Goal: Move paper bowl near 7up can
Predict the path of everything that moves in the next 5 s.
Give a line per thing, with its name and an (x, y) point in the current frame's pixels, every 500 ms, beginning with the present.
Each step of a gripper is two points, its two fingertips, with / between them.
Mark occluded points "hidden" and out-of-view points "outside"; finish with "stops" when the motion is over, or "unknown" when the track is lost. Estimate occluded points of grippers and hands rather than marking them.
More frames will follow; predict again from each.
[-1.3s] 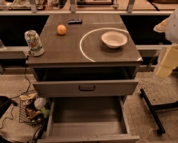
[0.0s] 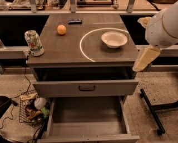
robot gripper: (138, 20)/(134, 70) (136, 11)/(130, 61) (135, 8)/(128, 59) (129, 15)/(125, 61) (126, 18)/(125, 60) (124, 19)/(126, 59) (124, 20)/(126, 57) (120, 26)/(122, 52) (119, 30)/(121, 48) (120, 33)/(120, 45) (120, 36)/(120, 42)

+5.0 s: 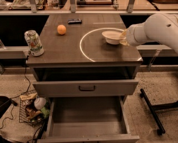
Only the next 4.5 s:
white paper bowl: (114, 37) (106, 30) (98, 22) (88, 17) (75, 18) (68, 28) (66, 39) (66, 47) stops
robot gripper: (120, 36)/(120, 42) (113, 29)/(113, 34) (106, 21)/(106, 27) (97, 17)/(98, 22) (85, 20)/(86, 25) (79, 29)/(81, 34) (76, 39)/(78, 44) (75, 48)/(77, 53) (75, 50)/(76, 55) (74, 51)/(76, 55)

